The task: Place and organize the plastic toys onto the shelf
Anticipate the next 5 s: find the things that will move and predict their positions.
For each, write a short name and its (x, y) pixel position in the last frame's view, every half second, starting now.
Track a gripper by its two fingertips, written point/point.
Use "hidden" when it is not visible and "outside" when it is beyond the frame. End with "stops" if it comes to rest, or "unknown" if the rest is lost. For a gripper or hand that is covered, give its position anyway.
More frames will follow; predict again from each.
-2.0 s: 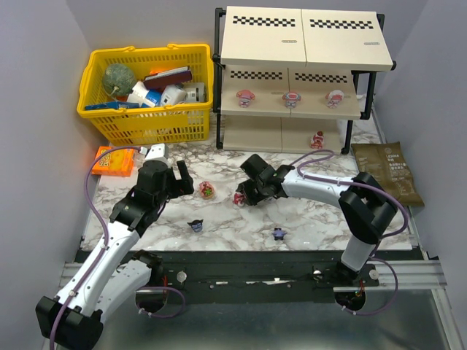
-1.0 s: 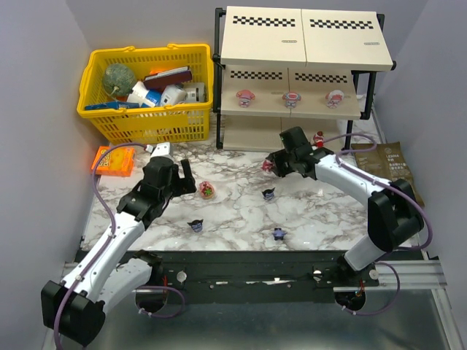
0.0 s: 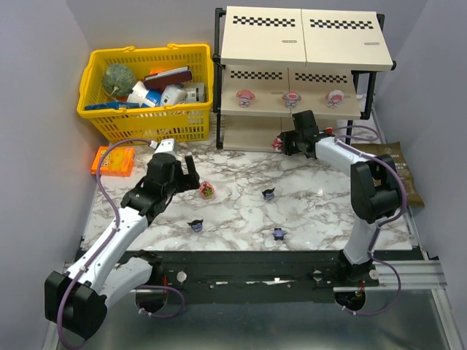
robot's left gripper: (174, 178)/(198, 176) (175, 177)/(199, 174) (176, 176)/(199, 173) (176, 176)/(200, 173) (175, 176)/(199, 173) (175, 176)/(199, 173) (174, 174)/(198, 172) (165, 174)/(189, 170) (157, 180)/(182, 174) stops
robot's right gripper: (280, 139)/(282, 147) (282, 135)/(283, 143) (283, 131)/(284, 142) (283, 128)/(285, 143) (283, 124)/(285, 141) (284, 128)/(287, 145) (272, 135)/(277, 152) (221, 162)/(230, 177) (205, 176)/(215, 190) (201, 187)/(211, 201) (202, 191)/(208, 199)

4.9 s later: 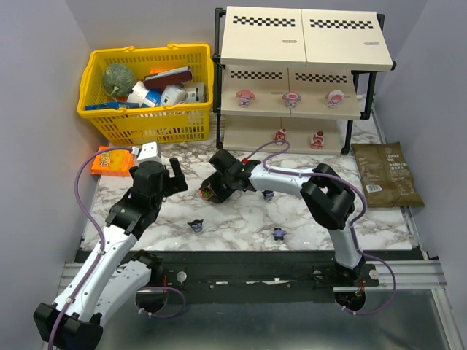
round strawberry cake toy: (207, 192) (207, 191) (228, 164) (234, 148) (234, 142) (237, 140) (239, 138) stops
robot's right gripper: (201, 190)/(209, 200) (203, 190)/(207, 196) (224, 166)/(227, 172) (231, 143)/(233, 149) (231, 139)/(234, 145) (235, 139)/(237, 145) (236, 138)/(239, 144) (237, 133)/(241, 143) (237, 133)/(241, 144) (240, 134)/(246, 147) (255, 147)/(270, 156)

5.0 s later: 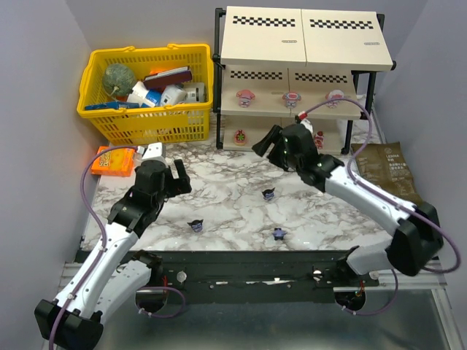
robot's left gripper: (163, 181)/(188, 177) (171, 184)/(195, 181) (174, 187)/(197, 184) (174, 187)/(198, 185) (174, 186)/(197, 184) (174, 186)/(197, 184) (174, 184)/(198, 182) stops
robot's right gripper: (255, 147)/(270, 156) (273, 193)/(291, 192) (264, 201)/(280, 197) (258, 196)/(271, 193) (263, 192)/(275, 189) (288, 107)/(305, 109) (341, 59)/(359, 64) (342, 49)/(360, 51) (345, 52)/(363, 54) (346, 49)/(363, 51) (346, 44)/(363, 46)

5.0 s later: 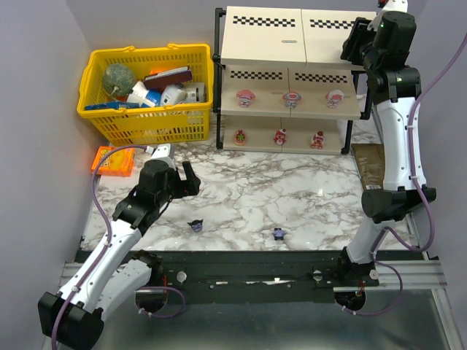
robot's left gripper: (176, 182)/(199, 180) (176, 183)/(199, 180) (176, 183)/(199, 180) (176, 183)/(199, 180) (175, 182)/(199, 180) (173, 182)/(196, 179) (157, 183)/(182, 176) (154, 190)/(179, 182) stops
robot's right gripper: (346, 44)/(363, 46) (345, 43)/(362, 45) (341, 44)/(363, 48) (341, 47)/(370, 51) (358, 50)/(390, 57) (276, 127)/(298, 113) (216, 217)/(232, 198) (192, 239)/(210, 224) (182, 236)/(202, 226) (186, 234)/(205, 225) (191, 228)/(201, 224)

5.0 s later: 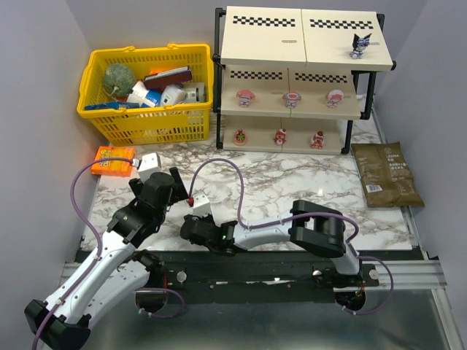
robot's right gripper: (191, 228)/(201, 224) (215, 178)/(227, 175) (268, 86)/(282, 85) (300, 68)/(316, 67) (298, 61)/(312, 60) (298, 53)/(311, 53) (298, 50)/(312, 50) (298, 50)/(311, 50) (302, 54)/(315, 55) stops

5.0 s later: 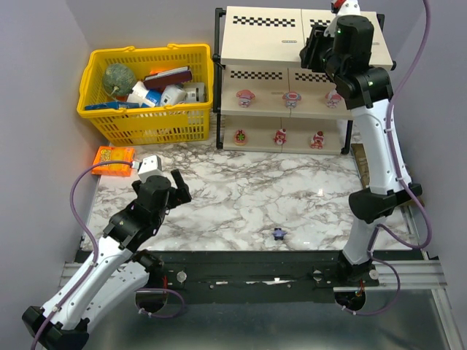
purple figurine with black ears: hidden hidden hidden hidden hidden hidden (311, 59) hidden hidden (295, 196) hidden
robot's left gripper: (162, 192)/(187, 186) (162, 193)/(187, 186) (162, 193)/(187, 186) (162, 193)/(187, 187) (162, 193)/(187, 187) (162, 193)/(187, 187) (162, 193)/(187, 186) (168, 192)/(193, 187) (175, 191)/(199, 186) stops
robot's right gripper: (303, 53)/(316, 54) (303, 50)/(316, 51) (303, 50)/(317, 50) (302, 49)/(317, 50) (300, 50)/(317, 50) (300, 49)/(313, 49) (301, 63)/(314, 59) (289, 181)/(299, 180) (290, 195)/(301, 195) (287, 199)/(302, 199) (277, 199)/(293, 197)

